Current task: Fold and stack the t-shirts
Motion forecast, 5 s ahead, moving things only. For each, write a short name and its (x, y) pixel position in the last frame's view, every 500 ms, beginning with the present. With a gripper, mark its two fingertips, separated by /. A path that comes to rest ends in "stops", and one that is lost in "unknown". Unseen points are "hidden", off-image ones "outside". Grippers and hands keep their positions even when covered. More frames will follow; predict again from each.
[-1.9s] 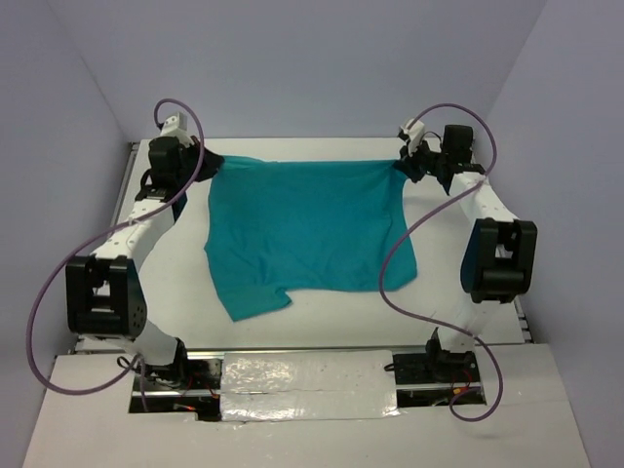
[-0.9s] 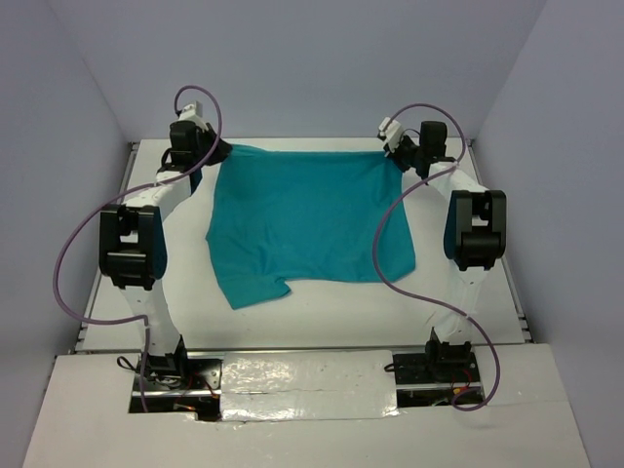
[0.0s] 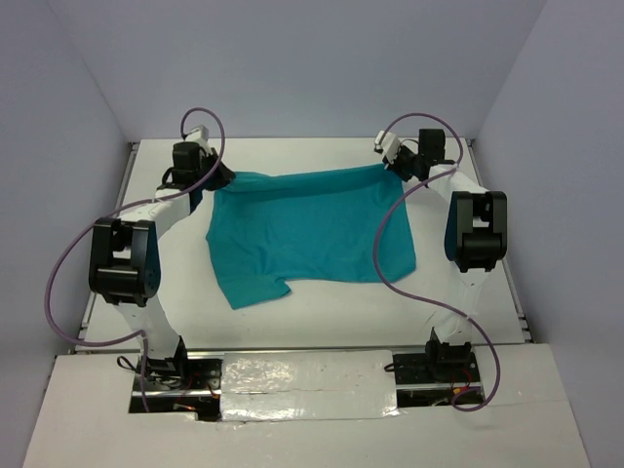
robot's left gripper: (232, 174)/(232, 174) (236, 184)/(236, 184) (239, 189)/(239, 189) (235, 201)/(244, 198) (219, 184)/(241, 177) (218, 220)/(232, 214) (212, 230)/(229, 222) (214, 236)/(229, 227) (208, 269)/(224, 255) (216, 290)/(230, 277) (225, 293)/(238, 281)
robot's right gripper: (390, 167)/(390, 167) (392, 169)/(392, 169) (390, 174)/(391, 173) (389, 184)/(391, 176) (413, 184)/(422, 168) (381, 179)/(385, 175) (390, 194)/(394, 192) (390, 204)/(396, 200) (392, 254)/(394, 232) (399, 290)/(398, 268) (402, 280)/(404, 259)

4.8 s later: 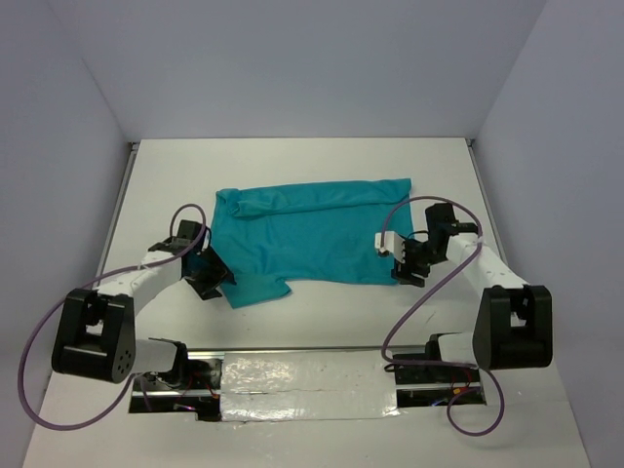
teal t-shirt: (309, 238) (307, 239) (306, 240) (305, 241) (303, 236) (302, 229) (305, 218) (304, 215) stops
robot's left gripper: (220, 295)/(234, 282) (237, 283)/(239, 281) (228, 289)/(230, 288) (228, 290)/(229, 289) (229, 286)/(230, 285) (227, 252)/(228, 252) (227, 208)/(227, 208) (232, 195)/(232, 195) (231, 190)/(231, 190) (234, 193)/(234, 193) (232, 196)/(236, 194)
robot's right gripper: (400, 283)/(401, 261) (402, 277)/(404, 256) (404, 282)/(405, 261) (401, 289)/(400, 269) (395, 280)/(395, 275) (397, 238)/(397, 236) (390, 213)/(390, 211) (390, 209)/(391, 208) (394, 210)/(395, 209) (395, 207)/(396, 206) (394, 206)/(397, 203)

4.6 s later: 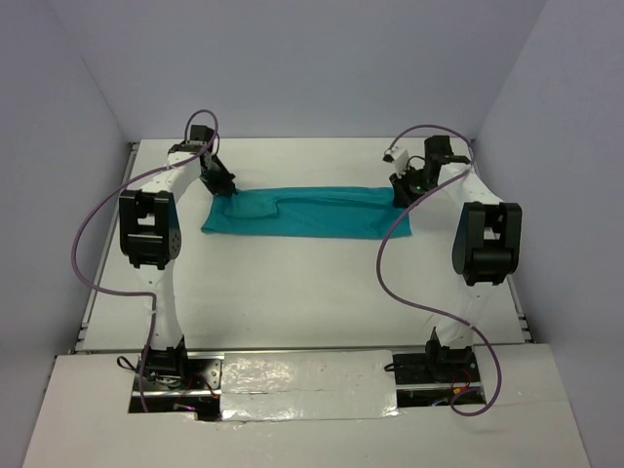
robot's left gripper: (234, 193)/(234, 193) (231, 197)/(236, 193) (223, 181)/(235, 172) (197, 173)/(210, 163) (199, 214)/(216, 200) (198, 216)/(215, 202) (200, 216)/(217, 201) (202, 197)/(224, 184) (214, 204)/(235, 193) (217, 209)/(237, 199) (226, 209)/(240, 203)
robot's right gripper: (395, 206)/(396, 205) (394, 207)/(399, 202) (398, 187)/(407, 181) (380, 191)/(381, 189) (381, 206)/(383, 205) (393, 192)/(395, 190) (399, 185)/(401, 184) (388, 168)/(395, 160) (381, 192)/(388, 184) stops

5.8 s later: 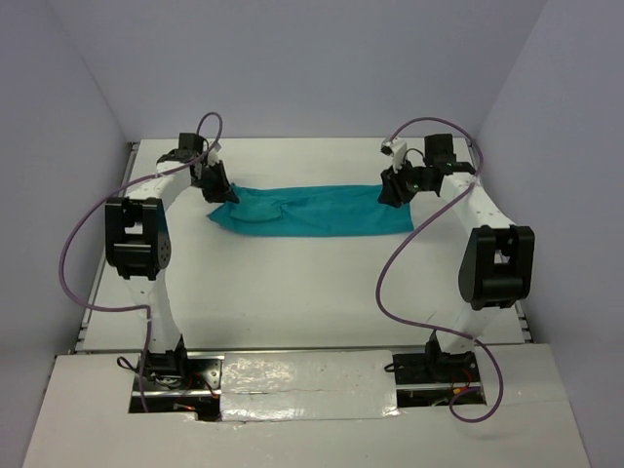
teal t-shirt: (312, 211) (328, 208) (344, 208) (350, 209) (352, 209) (353, 209) (353, 209) stops
robot's left gripper: (237, 201)/(237, 201) (269, 184)/(269, 184) (301, 188)/(301, 188) (314, 194)/(314, 194) (317, 202)/(324, 198) (322, 195)/(340, 180) (292, 152)/(309, 138) (235, 219)/(255, 204) (231, 226)/(251, 210) (235, 227)/(254, 212) (236, 228)/(255, 212)
robot's right gripper: (378, 201)/(385, 193) (378, 205)/(385, 197) (378, 208)/(385, 201) (378, 212)/(384, 205) (377, 213)/(384, 206) (377, 213)/(384, 206) (340, 217)/(345, 209) (294, 206)/(302, 199) (319, 216)/(326, 210) (348, 222)/(354, 218) (338, 178)/(344, 173)

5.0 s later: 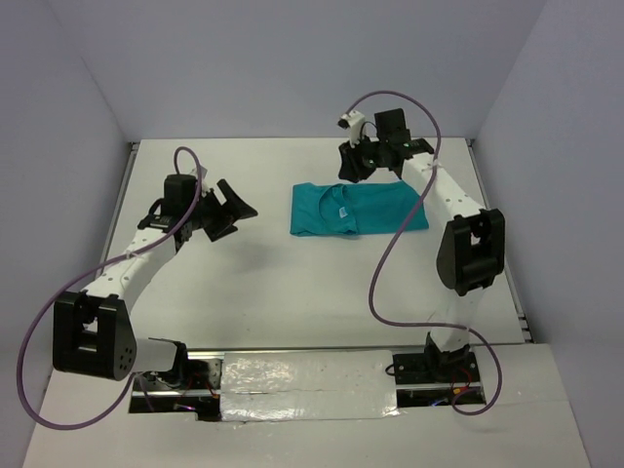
teal t-shirt: (358, 209) (358, 209) (363, 209) (369, 209) (372, 210) (372, 210) (373, 209) (373, 209) (373, 208) (372, 199) (349, 202)
robot's left gripper: (236, 228)/(255, 212) (236, 235)/(255, 220) (236, 236)/(255, 220) (238, 234)/(256, 218) (240, 231)/(258, 215) (242, 238)/(259, 223) stops
robot's right gripper: (338, 178)/(343, 173) (306, 204)/(310, 201) (334, 198)/(338, 195) (356, 200)/(361, 198) (408, 172)/(426, 169) (426, 208)/(447, 208) (425, 204)/(444, 205) (422, 207)/(434, 208) (424, 209)/(424, 209) (420, 176)/(420, 176) (355, 182)/(355, 182)

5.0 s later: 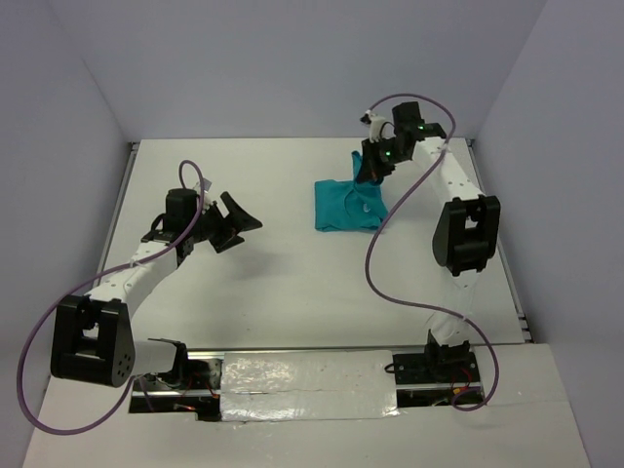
teal t-shirt: (350, 202) (338, 208) (337, 209) (324, 214) stops
robot's right gripper: (358, 181)/(358, 181) (335, 198)/(335, 198) (331, 203)/(331, 203) (315, 202)/(315, 202) (294, 205)/(307, 204) (280, 192)/(292, 192) (318, 195)/(334, 187) (320, 208)/(334, 199) (314, 211)/(317, 209) (287, 229)/(294, 223) (298, 200)/(301, 197)

